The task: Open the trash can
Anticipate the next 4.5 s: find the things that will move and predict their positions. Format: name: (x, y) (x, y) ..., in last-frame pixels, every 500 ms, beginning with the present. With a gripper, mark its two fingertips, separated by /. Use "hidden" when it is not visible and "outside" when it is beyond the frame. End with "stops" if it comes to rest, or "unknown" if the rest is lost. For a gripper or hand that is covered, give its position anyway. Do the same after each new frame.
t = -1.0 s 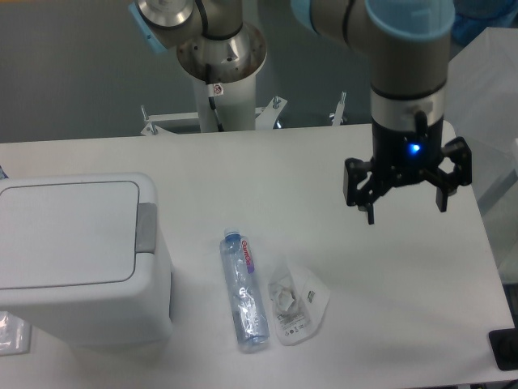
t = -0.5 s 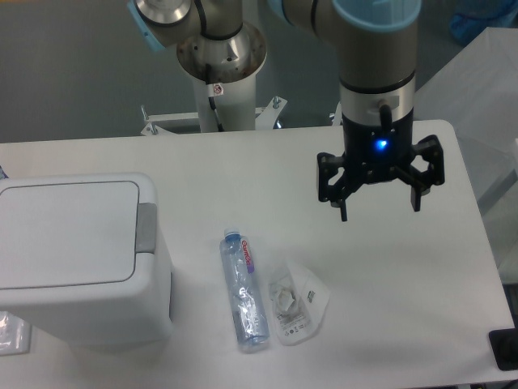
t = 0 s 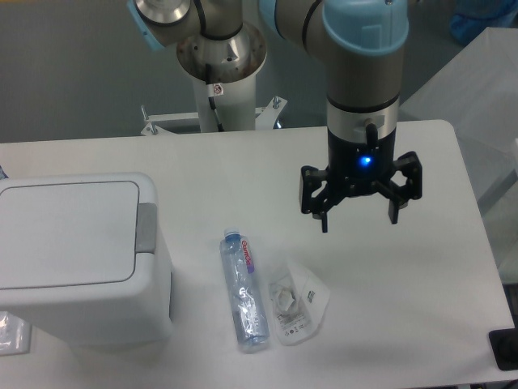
white trash can lid: (66, 233) (66, 233) (66, 233) (66, 233) (66, 233) (66, 233) (66, 233) (61, 227) (22, 226) (5, 225)
gripper: (381, 242)/(318, 250) (322, 257)/(262, 265) (264, 266)/(202, 272) (236, 262)/(172, 265) (220, 258)/(158, 259) (215, 253)/(153, 253) (213, 253)/(151, 254) (209, 254)/(147, 254) (210, 253)/(147, 253) (313, 264)/(249, 274)

